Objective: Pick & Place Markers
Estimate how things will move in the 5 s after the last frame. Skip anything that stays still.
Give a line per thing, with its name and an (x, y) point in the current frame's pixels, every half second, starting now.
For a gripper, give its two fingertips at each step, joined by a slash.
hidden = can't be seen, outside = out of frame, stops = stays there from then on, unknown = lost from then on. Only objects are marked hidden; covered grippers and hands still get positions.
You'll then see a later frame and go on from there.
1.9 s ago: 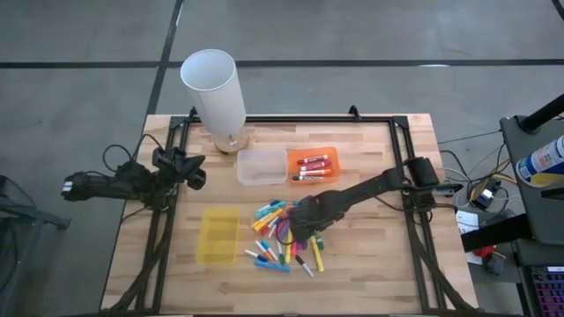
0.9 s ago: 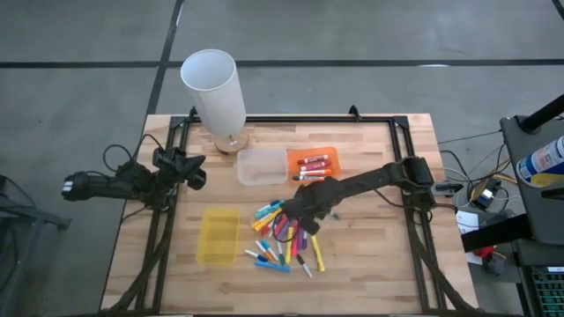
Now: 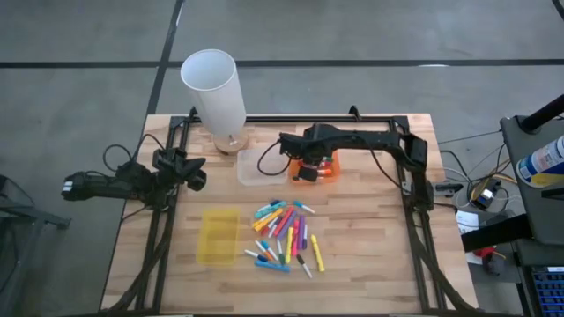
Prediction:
yellow highlighter: (317, 253) (317, 253) (317, 253) (317, 253) (317, 253) (317, 253) (317, 253) (317, 253) (318, 253) (317, 249) (311, 238)
robot's right gripper: (312, 157)/(313, 154) (310, 161)/(311, 156) (308, 163)/(312, 156) (297, 179)/(302, 174) (294, 210)/(297, 207) (303, 234)/(303, 234) (310, 253)/(315, 250) (314, 257)/(323, 252) (314, 261)/(322, 256) (320, 257)/(322, 255) (312, 246)/(314, 245)

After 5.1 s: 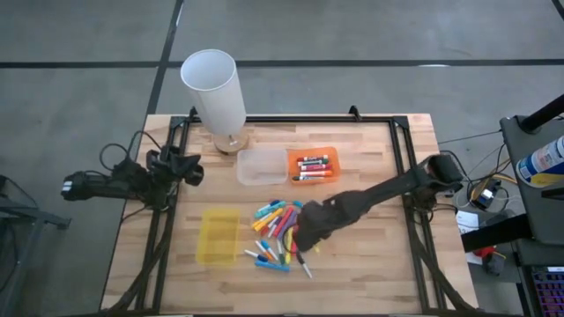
yellow highlighter: (310, 236) (283, 202) (266, 182) (261, 180) (261, 182) (261, 182) (254, 174) (253, 165) (256, 166) stops
robot's left gripper: (205, 159)/(205, 159) (226, 165)/(221, 163) (248, 171)/(244, 170) (258, 172)/(256, 173) (266, 180)/(264, 181) (264, 179)/(263, 180) (256, 175)/(257, 177) (257, 161)/(258, 164) (258, 162)/(260, 165) (258, 155)/(261, 161) (248, 151)/(252, 157)
robot's right gripper: (309, 240)/(311, 239) (280, 207)/(282, 206) (260, 188)/(262, 187) (258, 186)/(259, 185) (258, 187)/(259, 186) (257, 188)/(260, 186) (264, 208)/(267, 205) (262, 205)/(264, 202) (259, 204)/(260, 200) (259, 202)/(260, 199) (266, 215)/(267, 211)

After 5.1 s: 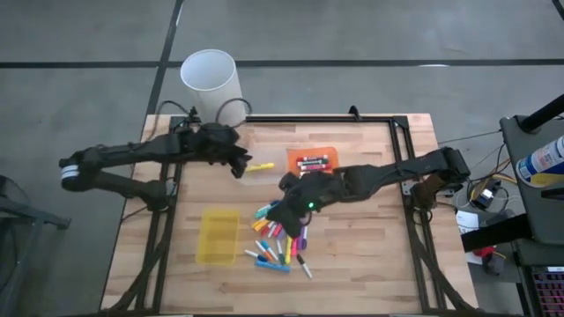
purple-capped white marker: (305, 237) (305, 237) (305, 237) (305, 237) (306, 237) (311, 237) (316, 237) (317, 238) (320, 237) stops
robot's left gripper: (247, 151)/(251, 156) (236, 147)/(237, 150) (236, 146)/(235, 149) (237, 151)/(236, 154) (237, 151)/(236, 154) (237, 152)/(236, 155) (240, 153)/(239, 156) (240, 154)/(239, 157) (243, 156)/(243, 158) (243, 157)/(242, 160) (247, 159)/(245, 161)
robot's right gripper: (266, 219)/(268, 215) (274, 229)/(277, 226) (293, 224)/(300, 222) (296, 226)/(305, 223) (299, 222)/(307, 219) (302, 222)/(307, 220) (301, 221)/(305, 219) (302, 230)/(310, 226) (304, 228)/(307, 227) (294, 216)/(296, 215) (271, 172)/(273, 171)

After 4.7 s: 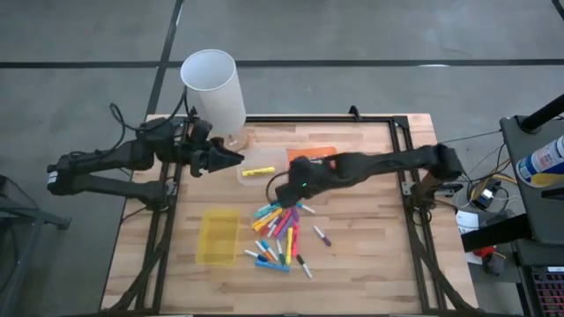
purple highlighter: hidden hidden hidden (253, 166) (253, 166) (249, 164) (253, 165) (257, 167) (261, 174) (263, 179) (264, 180)
robot's left gripper: (242, 156)/(240, 159) (249, 162)/(247, 164) (255, 166)/(253, 168) (255, 169)/(254, 171) (255, 171)/(255, 172) (245, 163)/(247, 164) (252, 161)/(253, 164) (255, 167)/(255, 170) (256, 164)/(256, 167) (255, 161)/(258, 169) (254, 168)/(257, 175)
robot's right gripper: (286, 195)/(289, 194) (266, 159)/(268, 159) (256, 155)/(257, 155) (253, 154)/(255, 154) (252, 156)/(256, 154) (258, 150)/(261, 147) (258, 148)/(261, 144) (258, 152)/(261, 149) (258, 153)/(261, 149) (258, 153)/(261, 149) (266, 190)/(270, 188)

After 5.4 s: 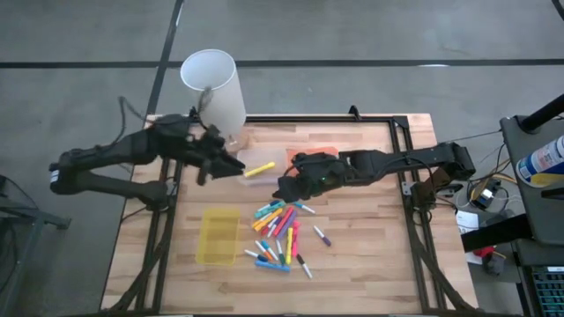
pink highlighter: (295, 239) (295, 239) (295, 239) (295, 239) (297, 239) (300, 240) (302, 241) (302, 240) (300, 228) (287, 200) (274, 181)
robot's left gripper: (243, 165)/(241, 170) (220, 150)/(213, 155) (222, 152)/(215, 157) (223, 153)/(217, 157) (223, 154)/(216, 158) (223, 154)/(216, 158) (230, 155)/(224, 160) (230, 155)/(224, 159) (234, 156)/(228, 160) (231, 159)/(225, 163) (243, 171)/(238, 175)
robot's right gripper: (273, 197)/(278, 196) (283, 217)/(290, 216) (292, 230)/(299, 228) (294, 226)/(301, 224) (296, 228)/(303, 226) (298, 227)/(302, 225) (295, 229)/(303, 226) (297, 236)/(305, 233) (298, 231)/(300, 230) (287, 203)/(289, 202) (271, 163)/(272, 162)

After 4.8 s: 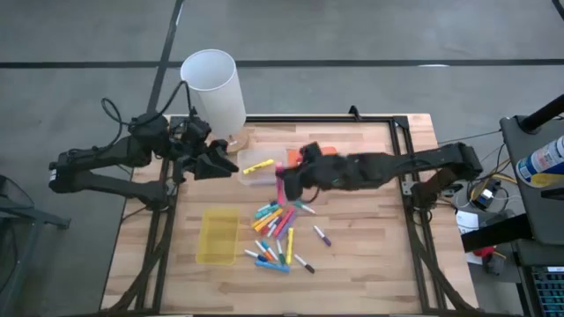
pink highlighter: (280, 185) (268, 176) (264, 177) (264, 179) (263, 177) (263, 188) (262, 184) (261, 181) (260, 179) (253, 169) (256, 165)
robot's left gripper: (236, 169)/(230, 173) (251, 173)/(248, 177) (256, 167)/(253, 171) (262, 171)/(259, 174) (259, 173)/(256, 177) (257, 176)/(253, 179) (259, 174)/(256, 178) (264, 175)/(262, 178) (263, 177)/(262, 178) (253, 161)/(255, 164) (258, 166)/(259, 169)
robot's right gripper: (277, 174)/(278, 172) (267, 163)/(268, 161) (264, 166)/(265, 164) (262, 165)/(263, 164) (262, 164)/(263, 163) (261, 174)/(261, 173) (260, 171)/(261, 170) (260, 168)/(261, 167) (259, 166)/(261, 164) (266, 156)/(268, 151) (266, 154)/(268, 149)

